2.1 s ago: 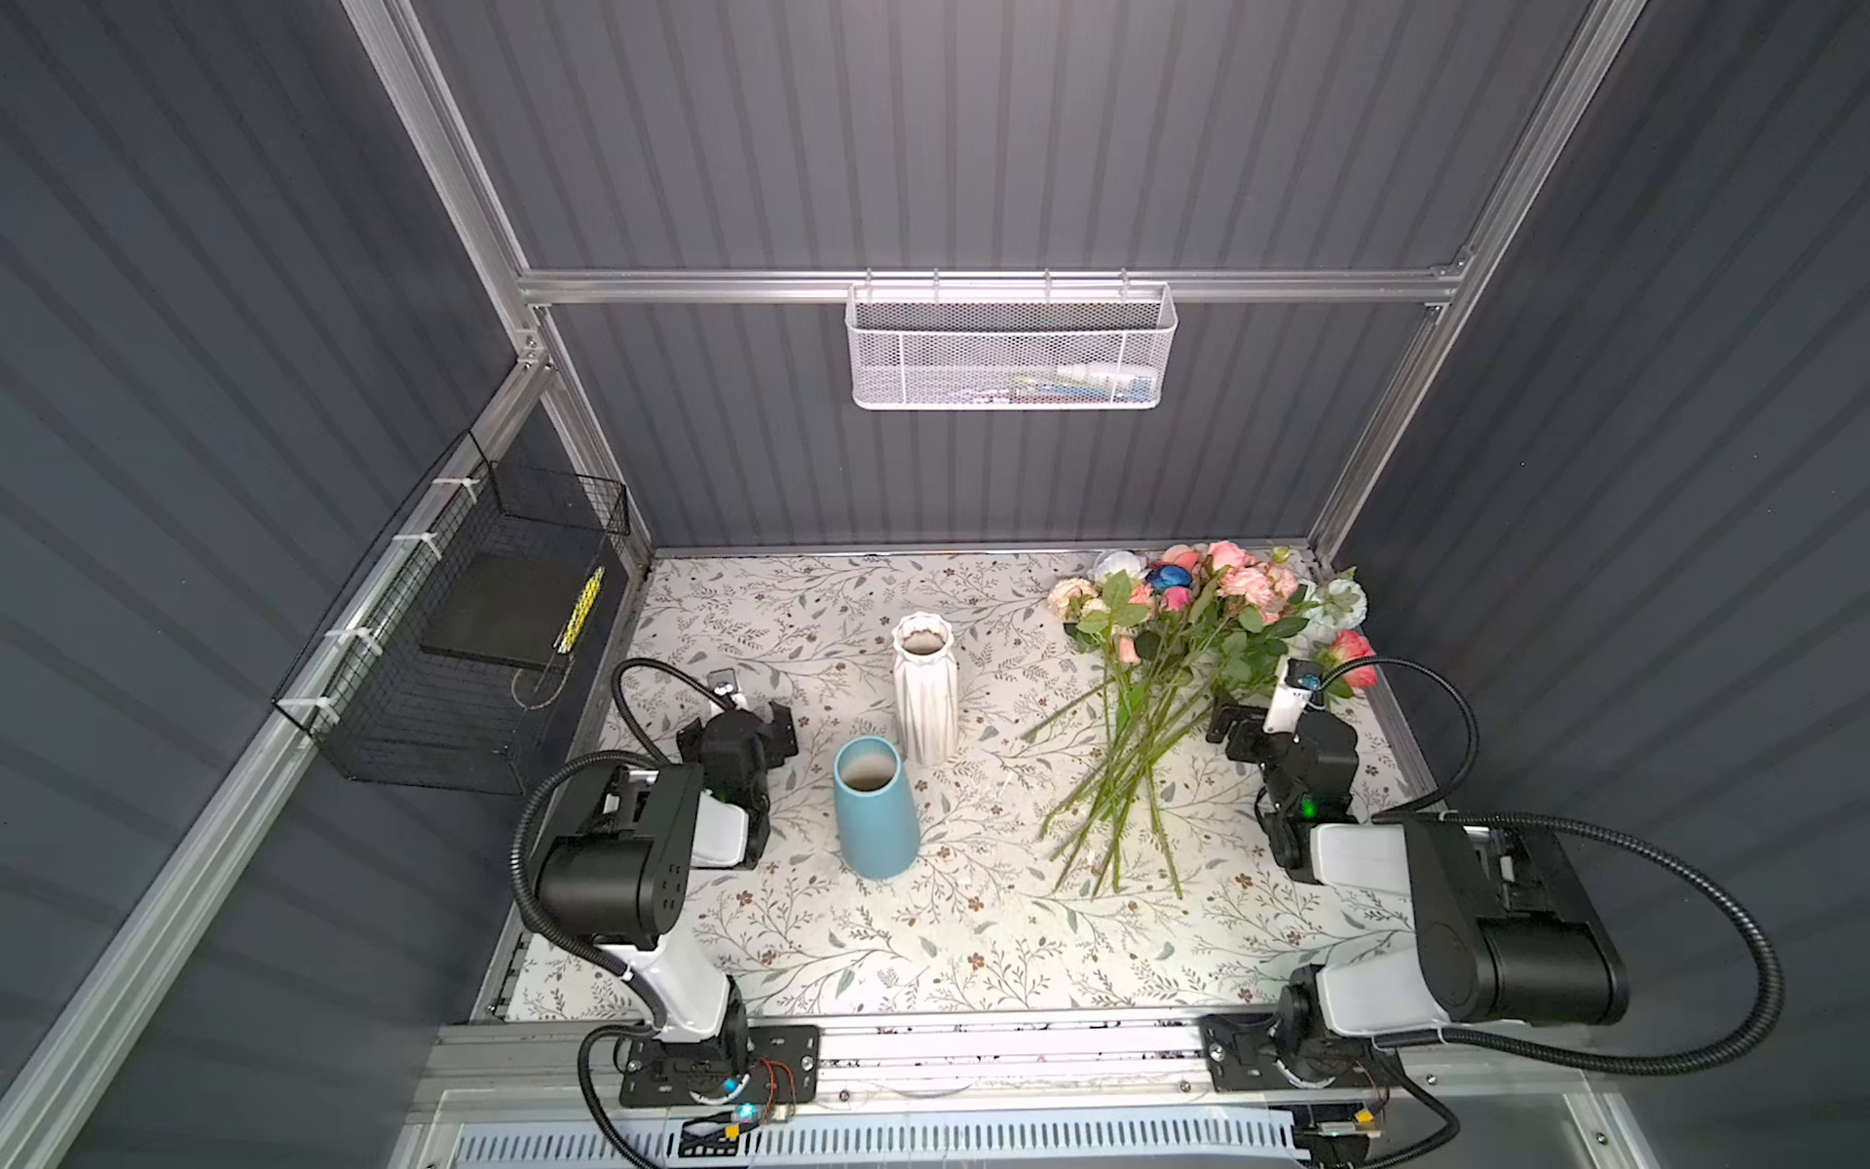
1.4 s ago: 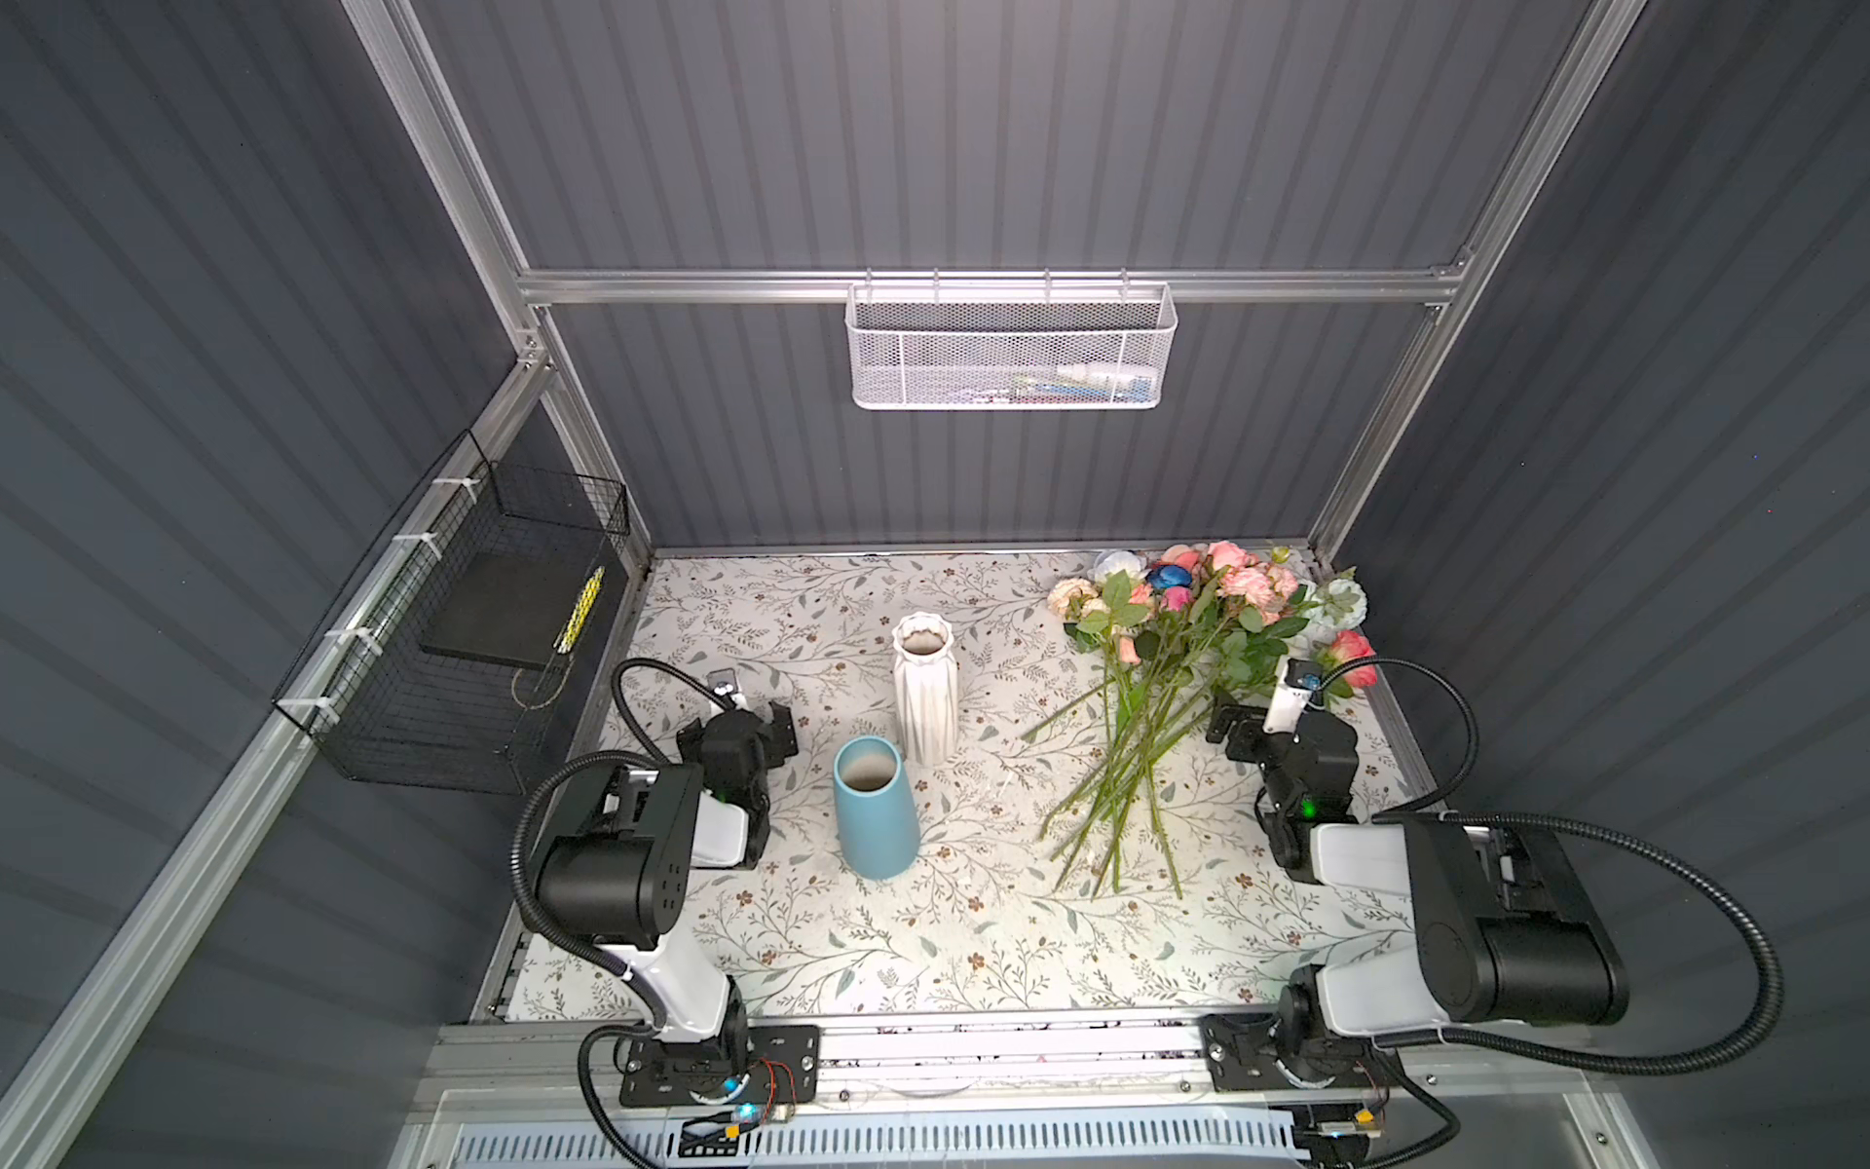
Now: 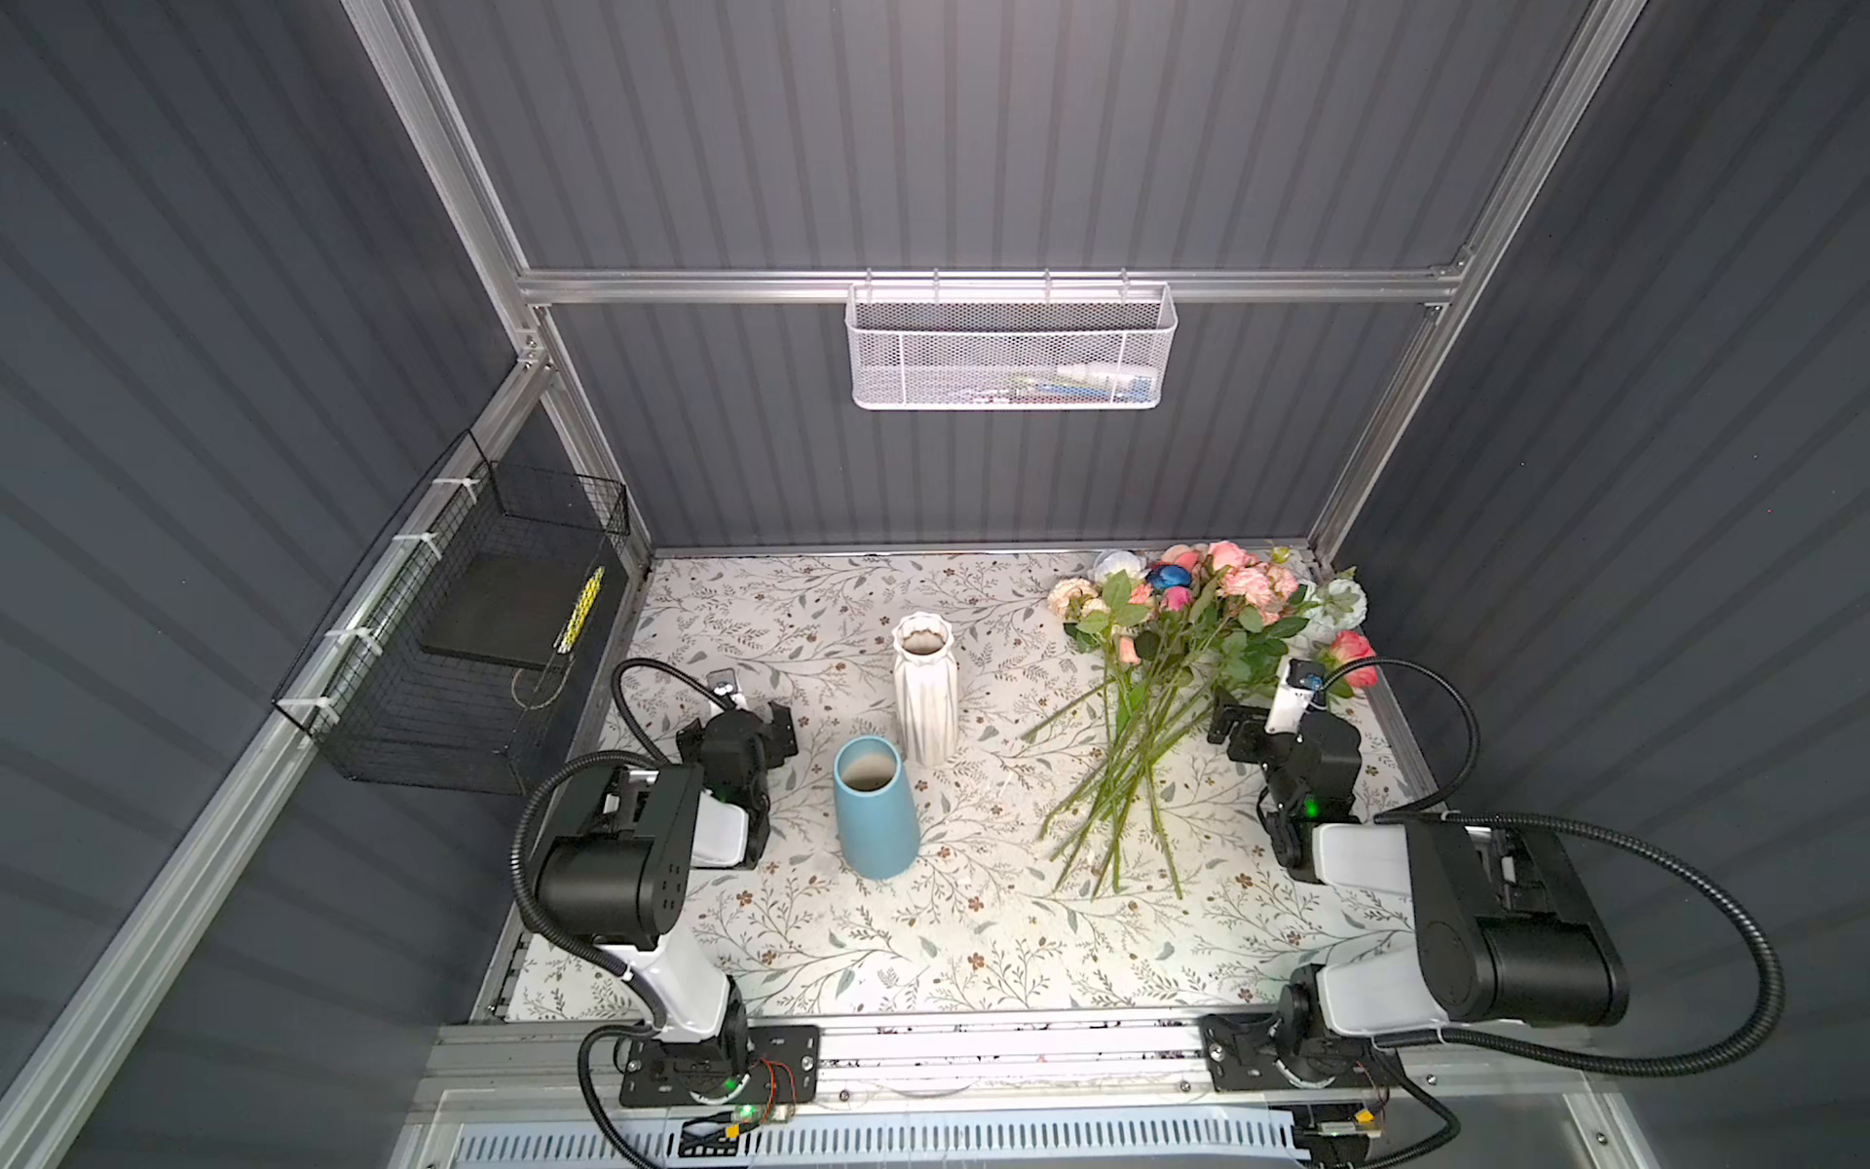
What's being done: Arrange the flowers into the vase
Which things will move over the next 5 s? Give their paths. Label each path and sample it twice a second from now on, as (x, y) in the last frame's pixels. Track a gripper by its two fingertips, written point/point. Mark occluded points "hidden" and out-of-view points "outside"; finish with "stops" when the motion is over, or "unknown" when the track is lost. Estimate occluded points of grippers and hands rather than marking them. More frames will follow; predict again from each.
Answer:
blue ceramic vase: (874, 807) (874, 807) (874, 807) (874, 807) (880, 811) (889, 817) (893, 820) (894, 821) (894, 821) (915, 829) (950, 841)
white ribbed vase: (926, 687) (926, 687) (926, 687) (926, 687) (926, 687) (926, 687) (926, 687) (919, 678) (906, 656) stops
robot's left gripper: (701, 719)/(771, 704) (661, 689)/(735, 661) (658, 713)/(714, 654) (766, 785)/(799, 741) (817, 825)/(850, 784) (819, 828)/(854, 788) (824, 830)/(858, 791) (824, 830)/(859, 791) (825, 830)/(860, 791) (832, 836)/(867, 798) (900, 850)/(942, 821)
robot's right gripper: (1218, 691)/(1287, 699) (1253, 648)/(1326, 667) (1285, 674)/(1316, 734) (1215, 687)/(1248, 740) (1110, 675)/(1156, 707) (964, 767)/(1015, 762) (954, 783)/(992, 768) (937, 757)/(976, 742) (920, 726)/(955, 715) (949, 741)/(994, 733) (1036, 738)/(1084, 741)

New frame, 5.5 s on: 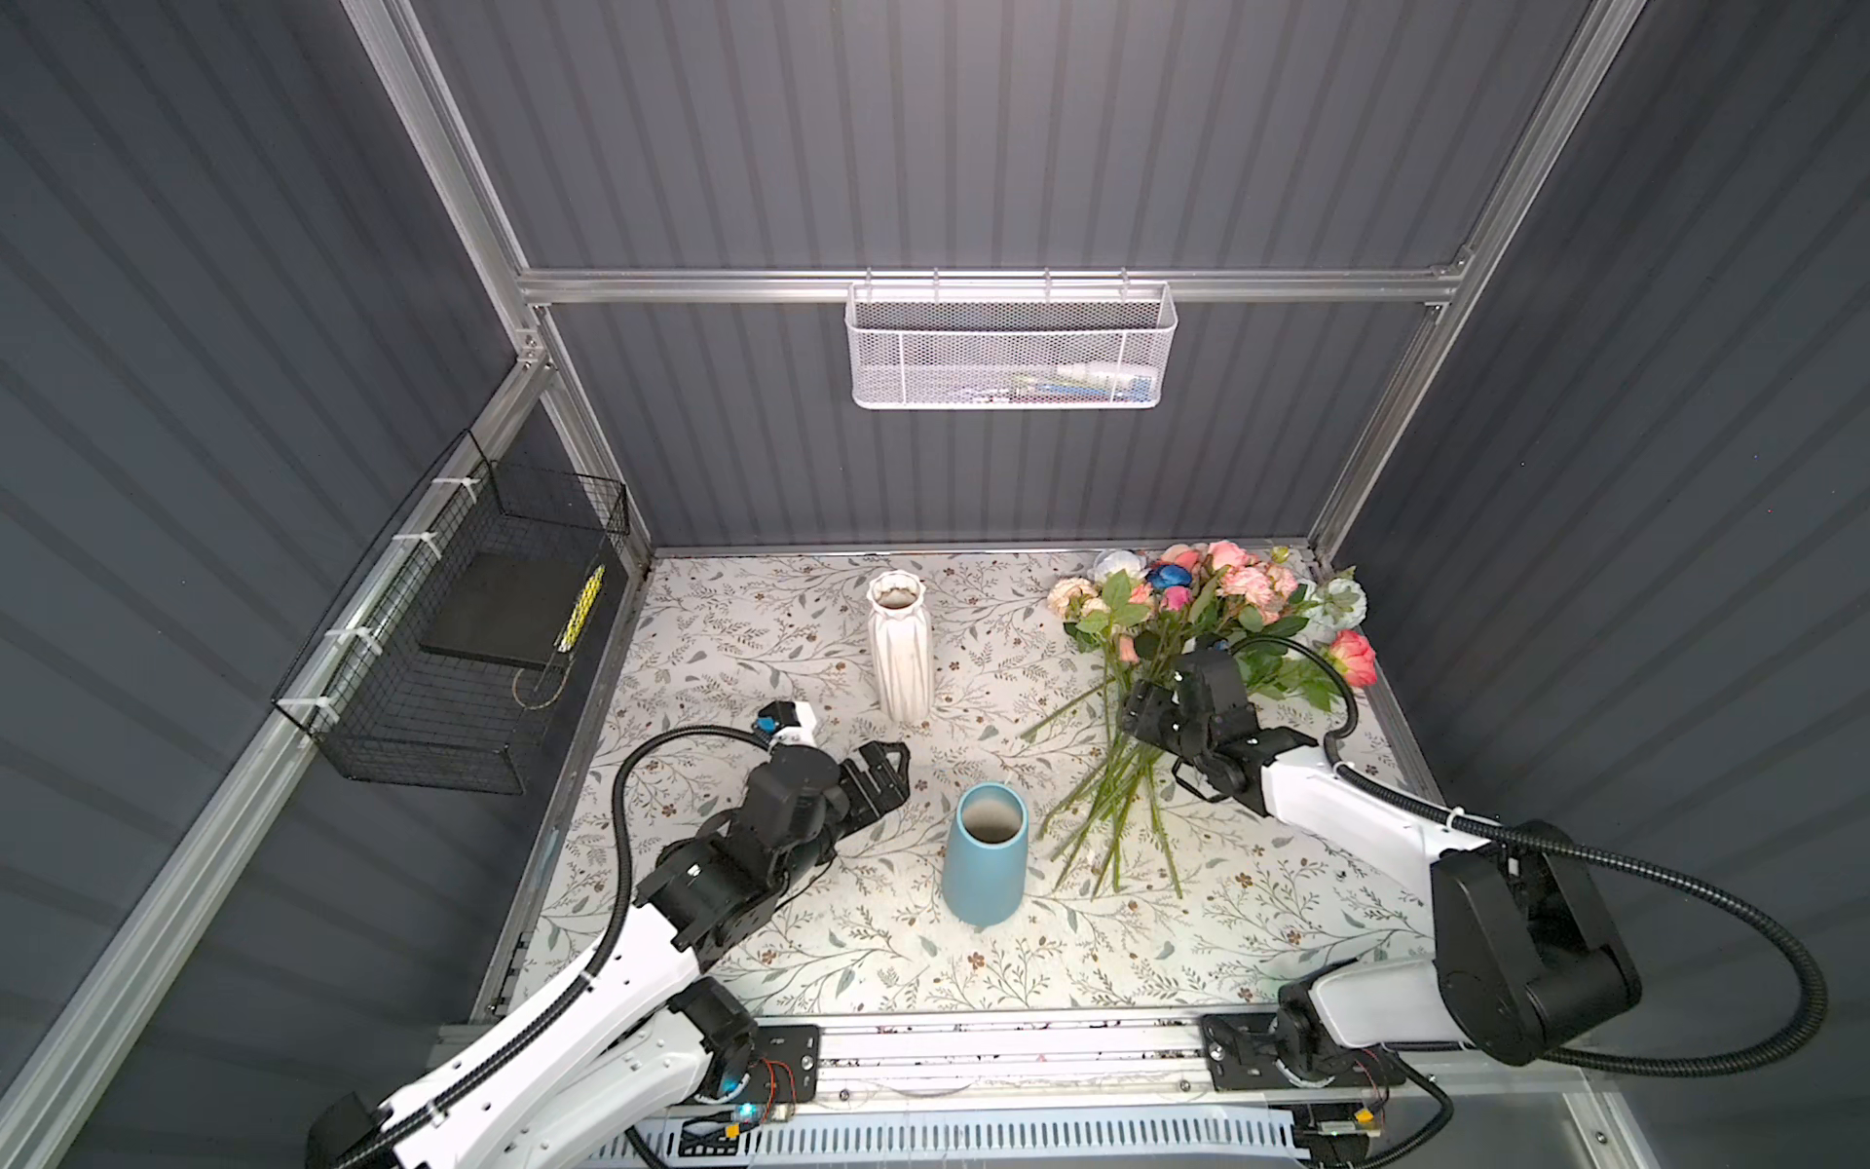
white rose: (1119, 672) (1119, 672) (1119, 672) (1141, 602) (1166, 527) (1148, 512) (1006, 552) (962, 667) (978, 666) (1002, 660) (1008, 660)
robot's right gripper: (1123, 700)/(1170, 720) (1094, 659)/(1128, 670) (1091, 686)/(1103, 690) (1100, 617)/(1103, 618) (1135, 534)/(1138, 534) (1081, 563)/(1083, 560) (971, 591)/(973, 589) (956, 695)/(977, 679) (1027, 735)/(1066, 715) (1126, 737)/(1169, 750) (1160, 700)/(1185, 712)

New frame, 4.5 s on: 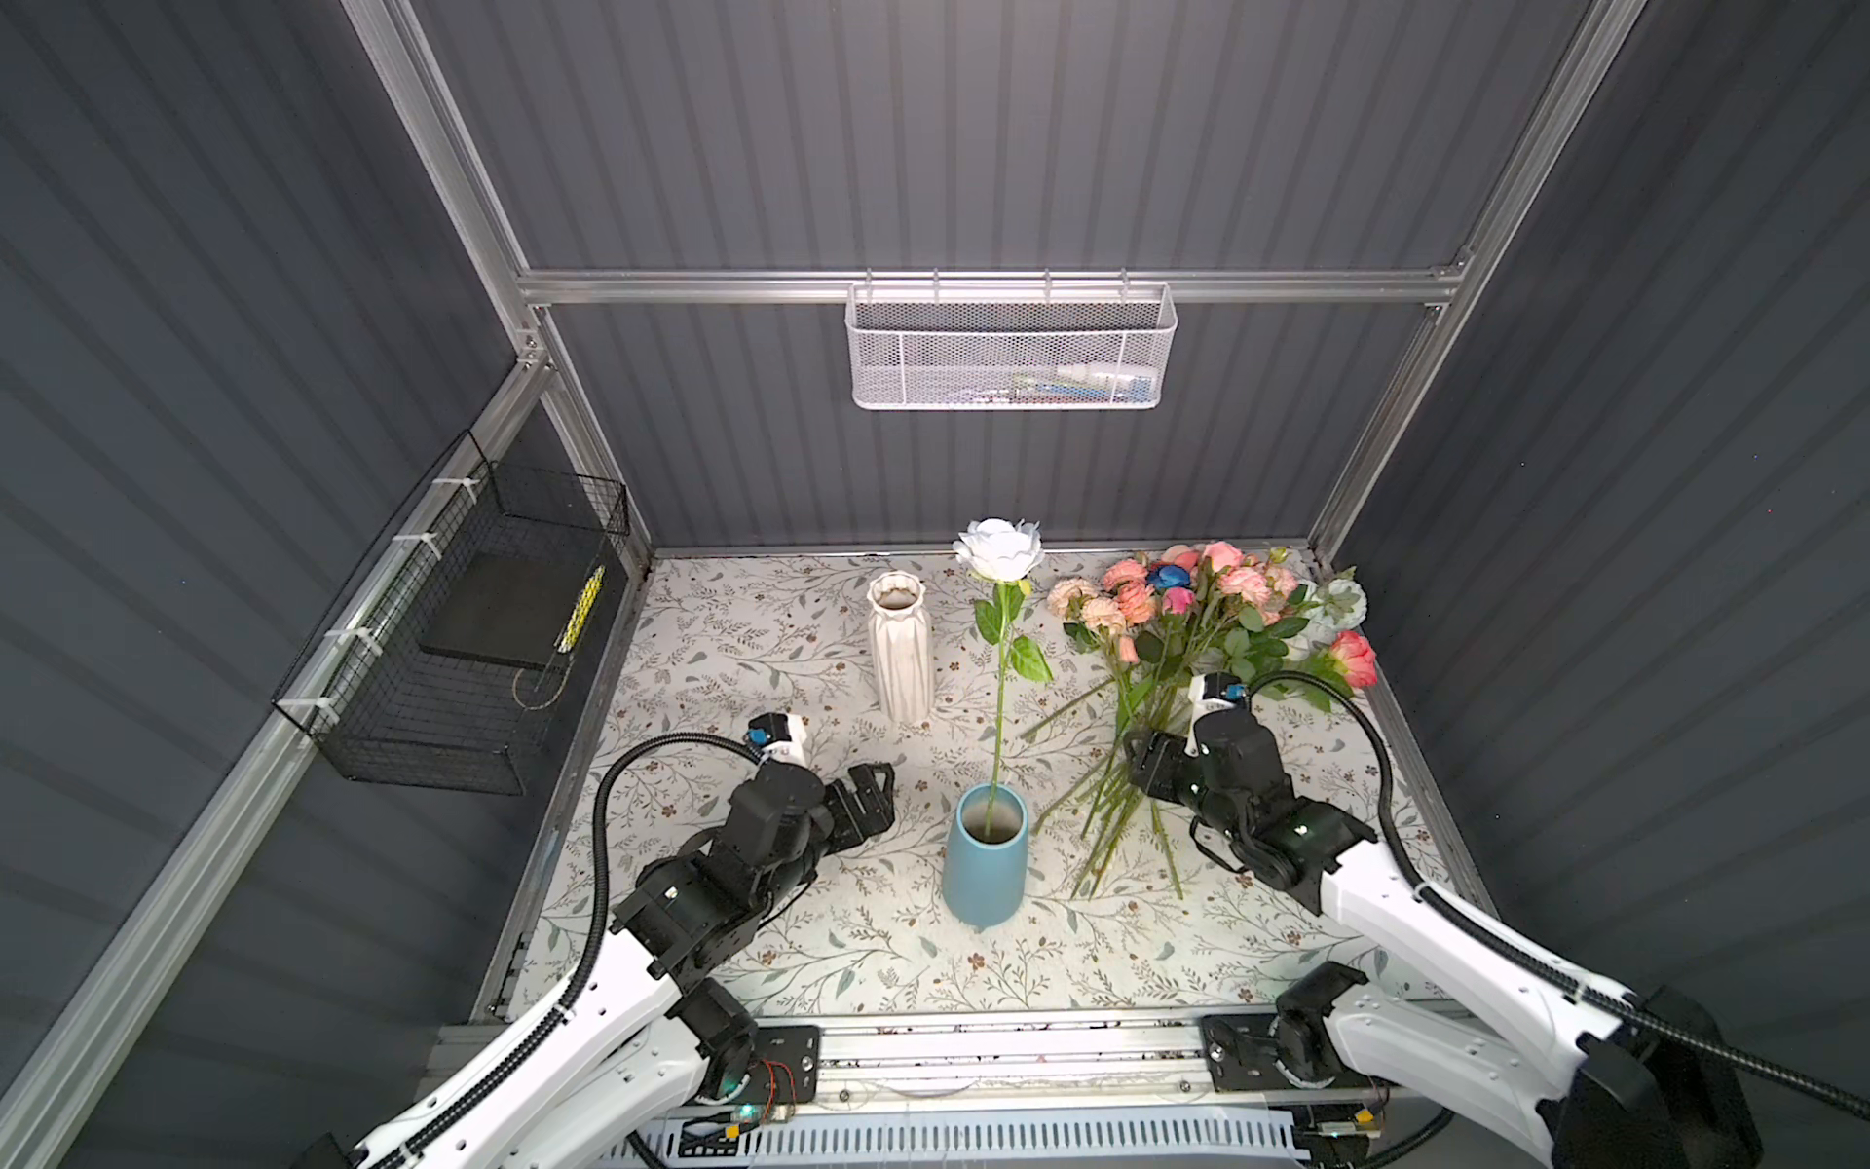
pale pink rose: (1169, 684) (1169, 684) (1169, 684) (1180, 664) (1207, 614) (1171, 567) (1058, 560) (971, 598) (921, 704) stops
robot's right gripper: (1126, 737)/(1168, 750) (1160, 700)/(1185, 712) (1164, 708)/(1170, 711) (1178, 684)/(1180, 685) (1207, 663)/(1209, 664) (1137, 639)/(1138, 638) (983, 660)/(985, 657) (962, 710)/(966, 706) (994, 760)/(1033, 725) (1075, 765)/(1120, 753) (1139, 715)/(1166, 727)

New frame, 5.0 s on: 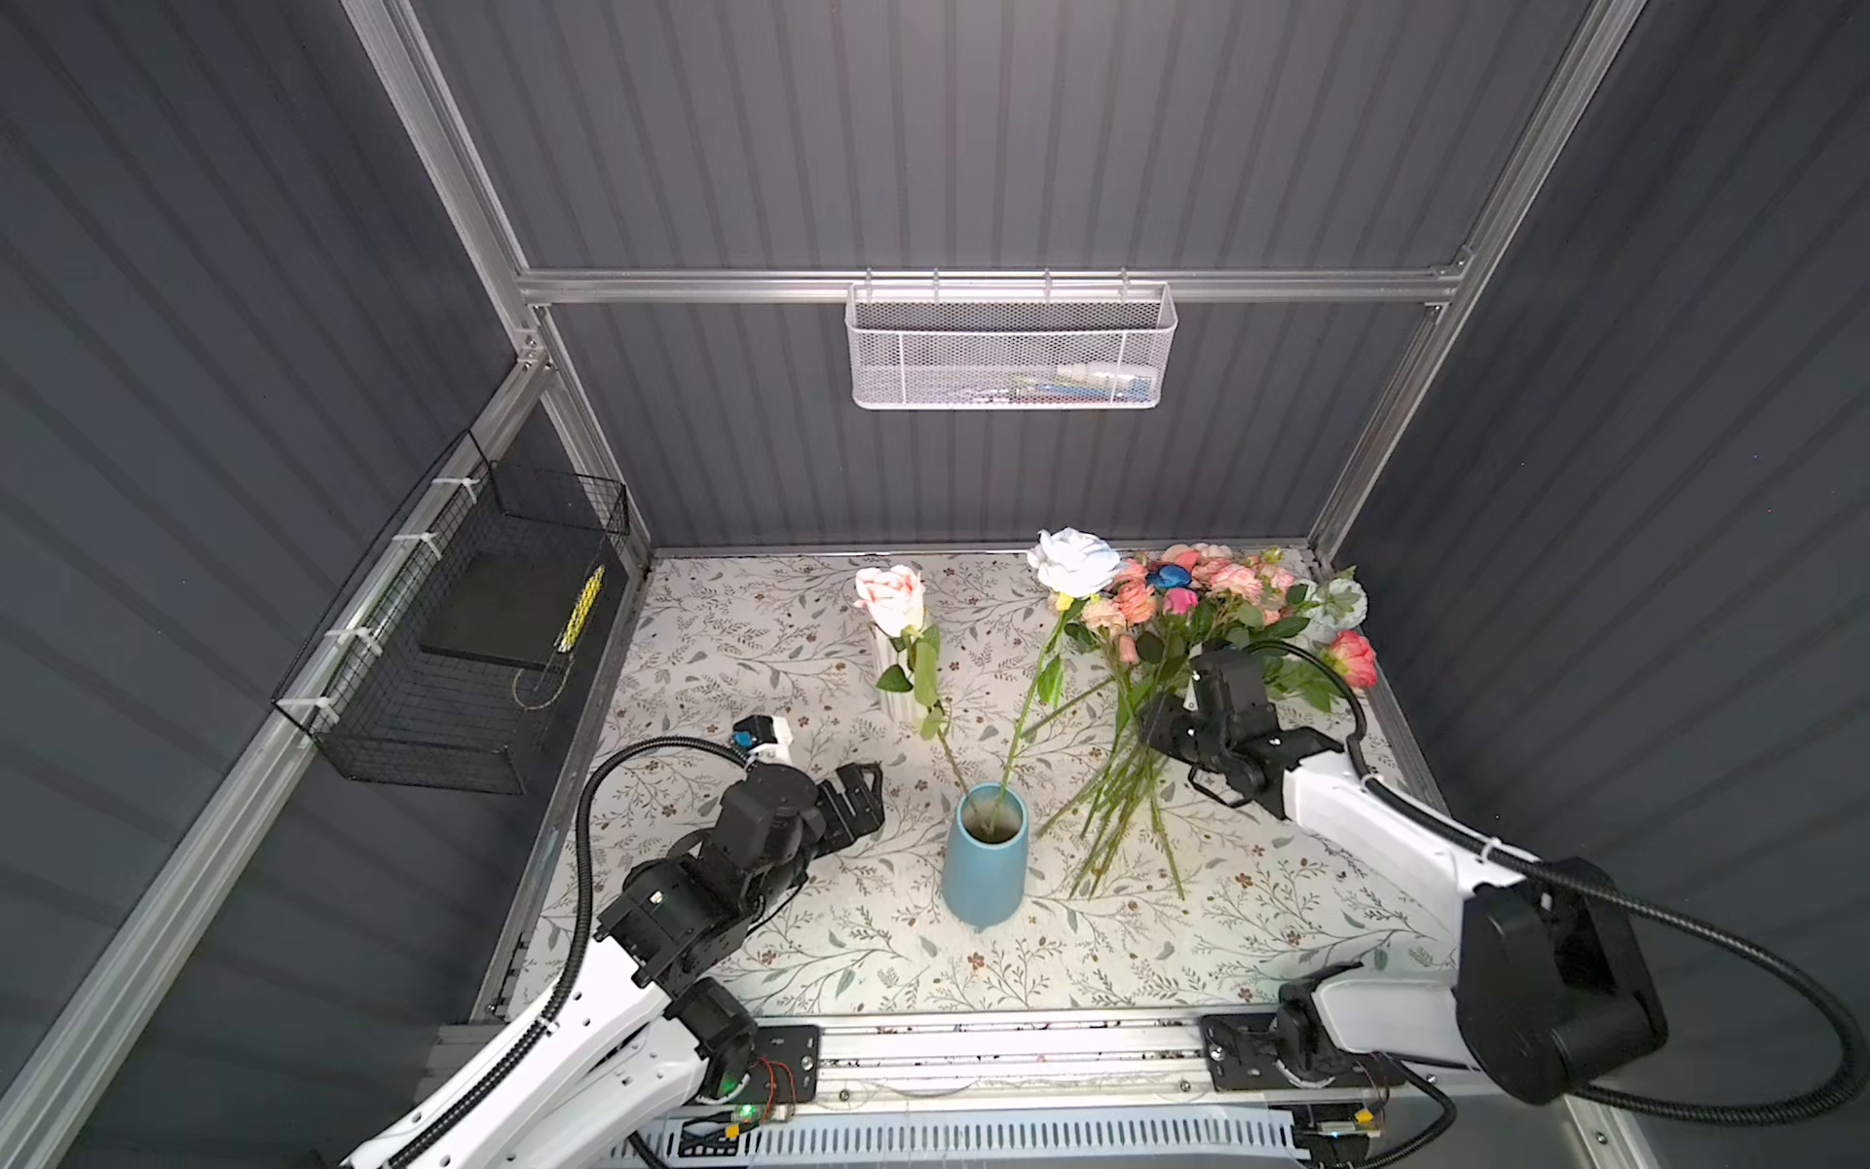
bright pink rose: (1134, 722) (1134, 722) (1134, 722) (1140, 720) (1159, 724) (1192, 736) (1227, 660) (1084, 561) (985, 599) (967, 679) (967, 696)
robot's right gripper: (1139, 715)/(1166, 727) (1148, 663)/(1168, 672) (1154, 655)/(1172, 663) (1163, 653)/(1166, 654) (1171, 643)/(1174, 644) (1204, 662)/(1207, 662) (1238, 587)/(1240, 586) (1096, 493)/(1100, 489) (969, 519)/(973, 515) (969, 684)/(996, 655) (1061, 747)/(1103, 721)

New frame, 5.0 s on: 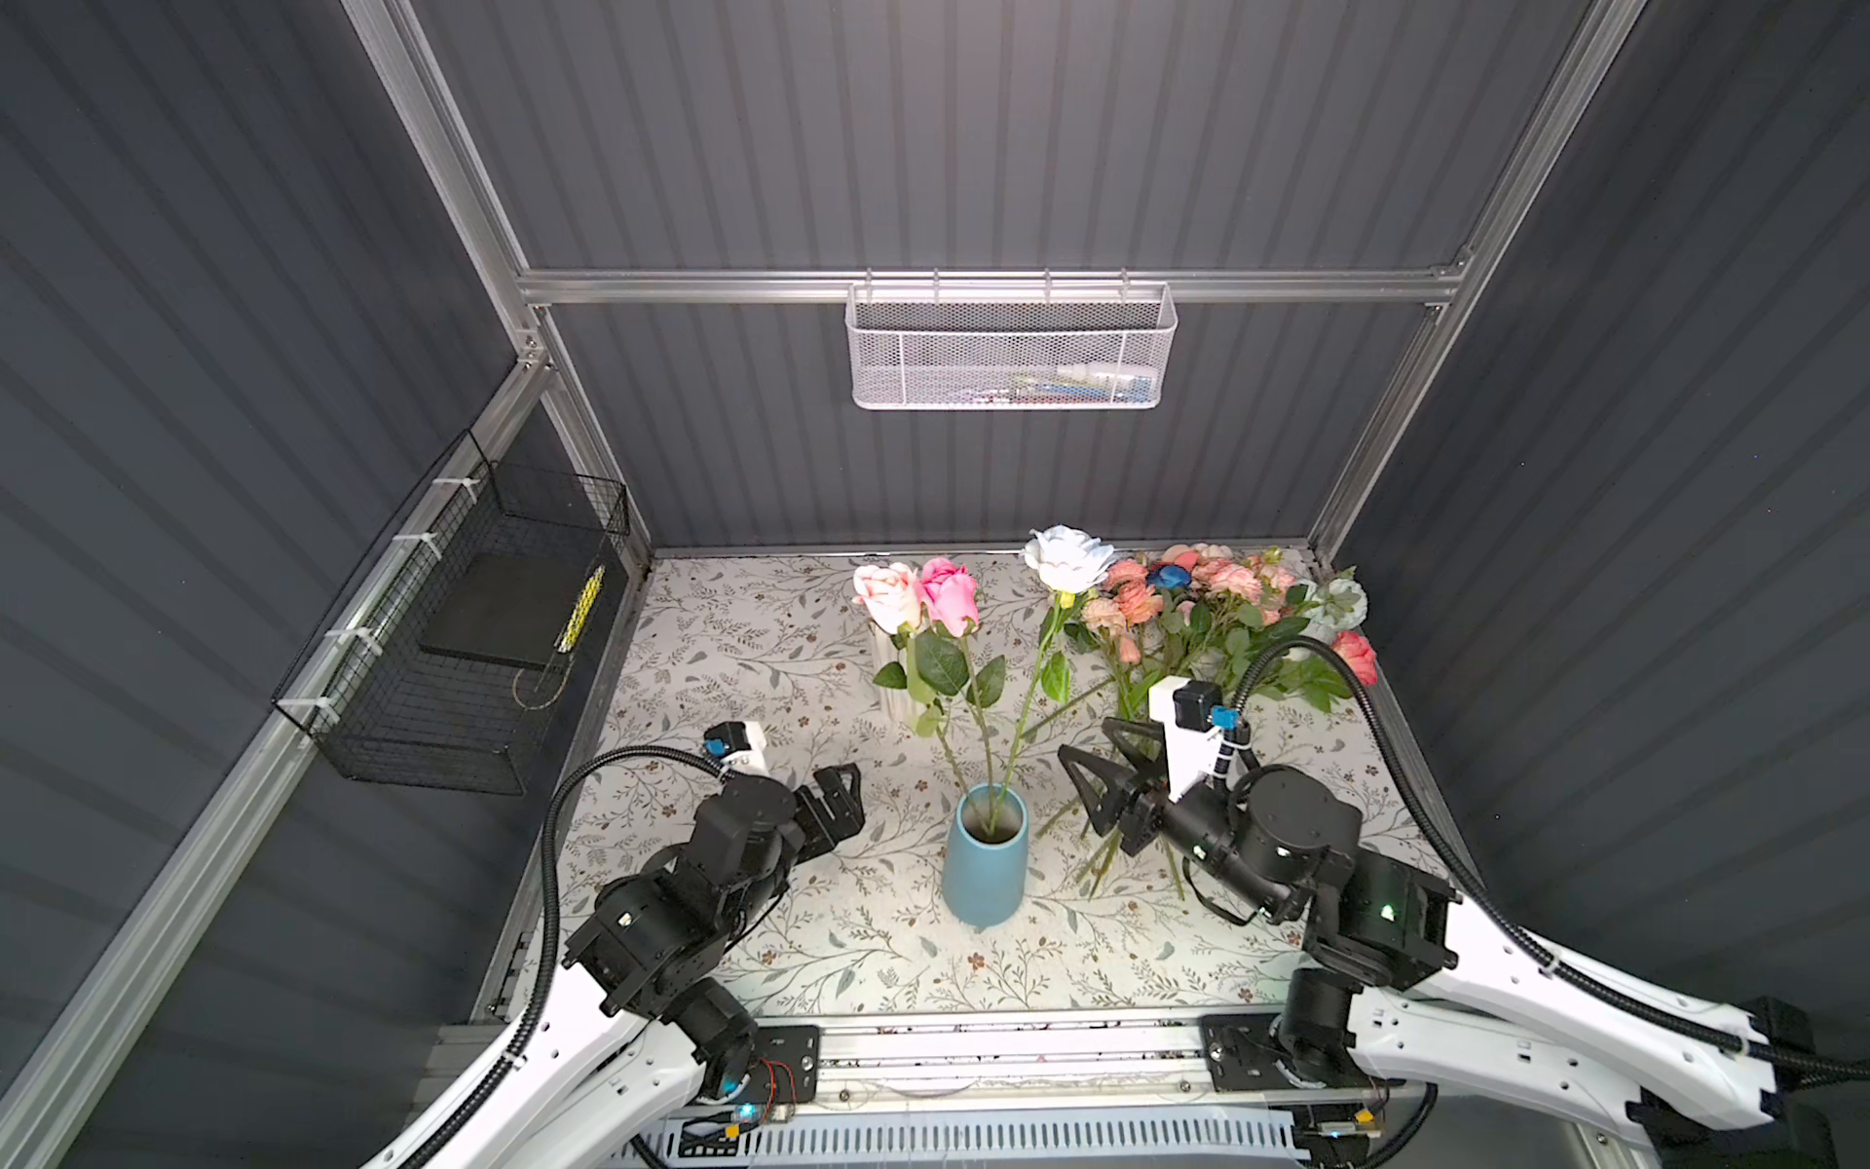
pale pink multi-bloom peony stem: (1175, 681) (1175, 681) (1175, 681) (1175, 681) (1172, 663) (1205, 597) (1171, 523) (982, 513) (800, 570) (751, 503) (868, 447)
robot's left gripper: (786, 800)/(856, 770) (787, 801)/(857, 771) (785, 804)/(855, 774) (783, 808)/(853, 778) (781, 810)/(851, 780) (780, 798)/(848, 771) (802, 742)/(862, 756) (869, 720)/(898, 766) (900, 724)/(906, 736) (886, 673)/(889, 677) (933, 600)/(936, 603)
robot's right gripper: (1061, 747)/(1103, 721) (1146, 725)/(1169, 734) (1128, 708)/(1140, 717) (1134, 710)/(1148, 719) (1144, 706)/(1147, 707) (1163, 682)/(1166, 683) (1153, 660)/(1156, 658) (952, 757)/(954, 753) (893, 790)/(894, 786) (974, 784)/(994, 732) (1100, 752)/(1124, 705)

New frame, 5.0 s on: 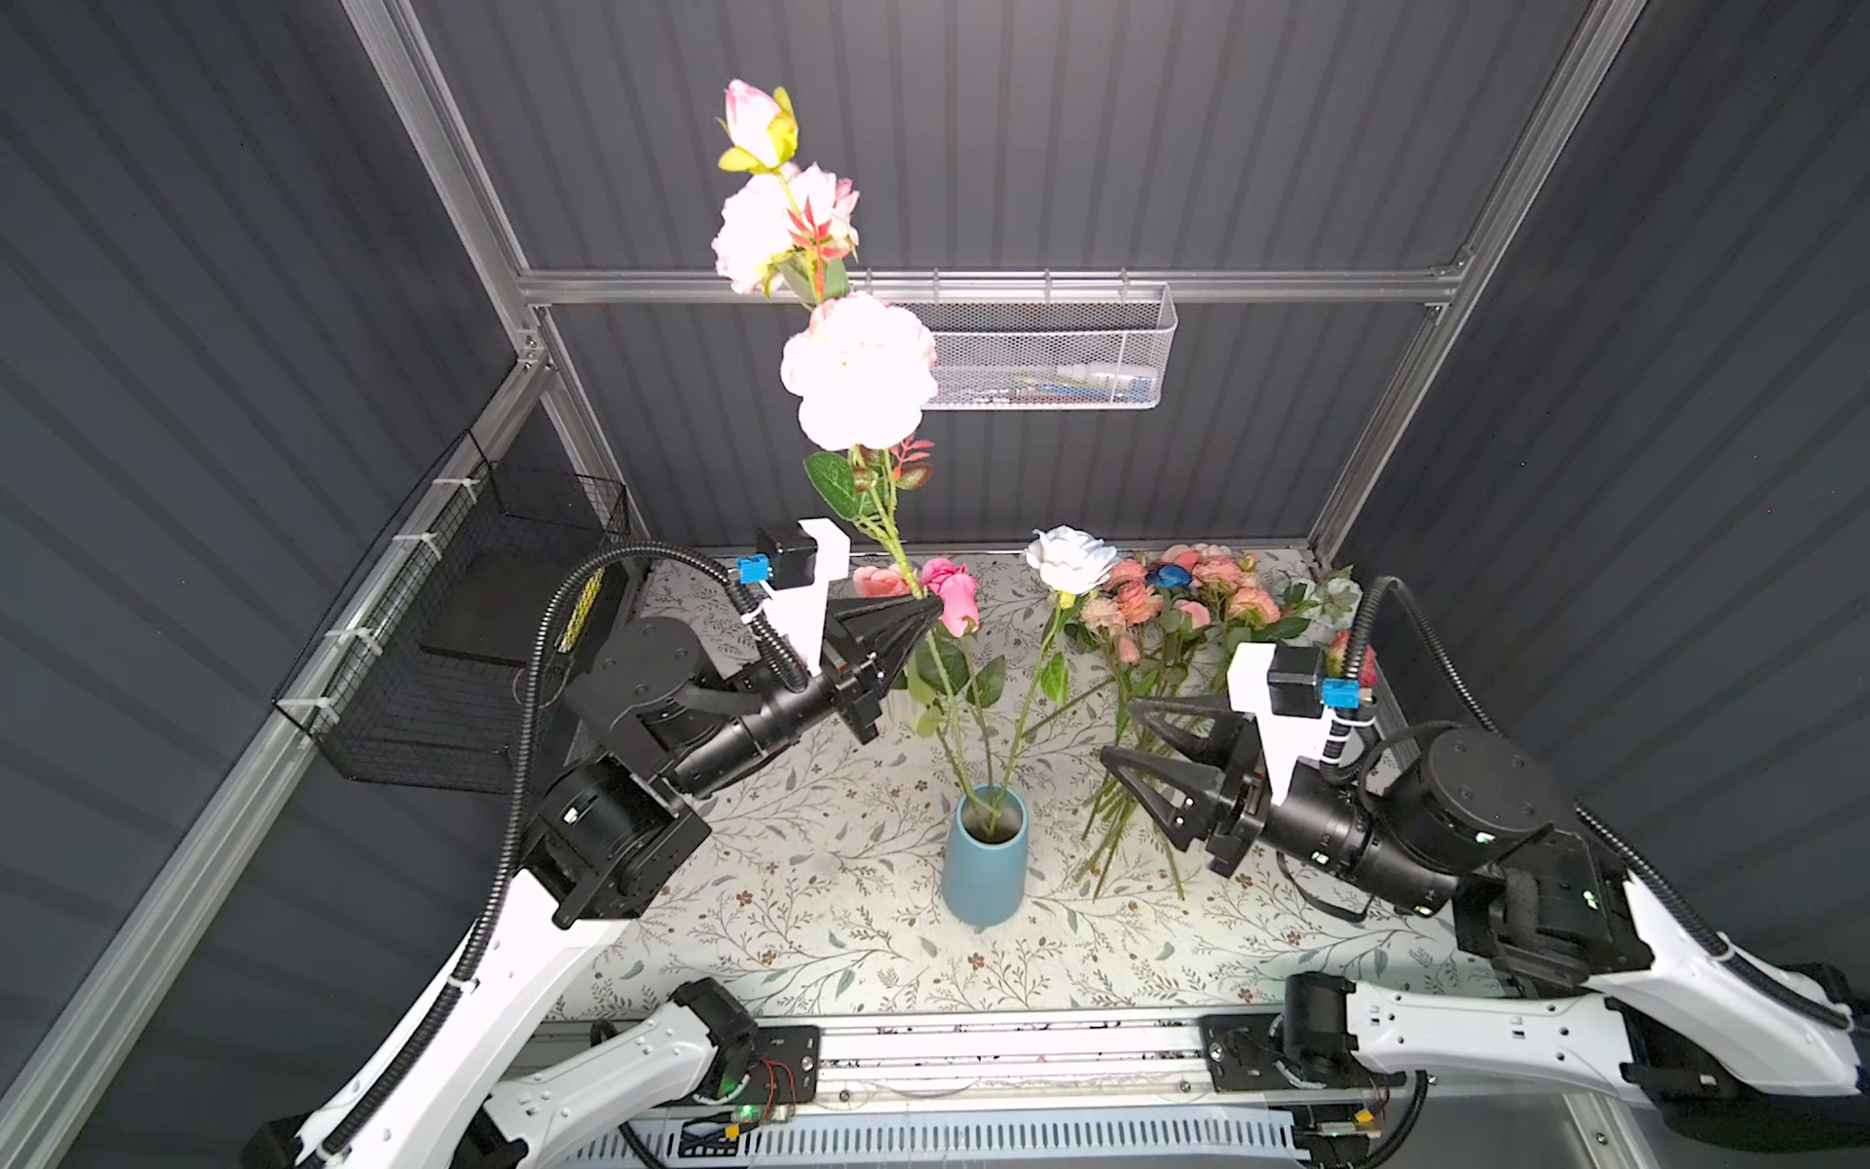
pale pink multi-bloom peony stem: (868, 447) (893, 521) (929, 620) stops
blue rose: (1140, 701) (1140, 701) (1140, 701) (1140, 701) (1140, 701) (1140, 701) (1140, 698) (1164, 669) (1208, 625) (1207, 580) (1189, 567)
robot's left gripper: (933, 600)/(936, 603) (931, 619)/(953, 640) (881, 610)/(938, 667) (763, 670)/(833, 701) (773, 775)/(833, 775) (779, 799)/(840, 790) (777, 800)/(838, 791) (777, 800)/(839, 788) (779, 799)/(843, 787) (781, 798)/(845, 786) (800, 755)/(847, 773)
robot's right gripper: (1100, 752)/(1124, 705) (1102, 753)/(1130, 705) (1091, 756)/(1133, 707) (1109, 752)/(1152, 747) (1138, 727)/(1168, 740) (1140, 703)/(1153, 710) (1145, 705)/(1146, 706) (1170, 693)/(1171, 694) (1211, 671)/(1213, 671) (1202, 660)/(1204, 659) (1161, 697)/(1162, 696)

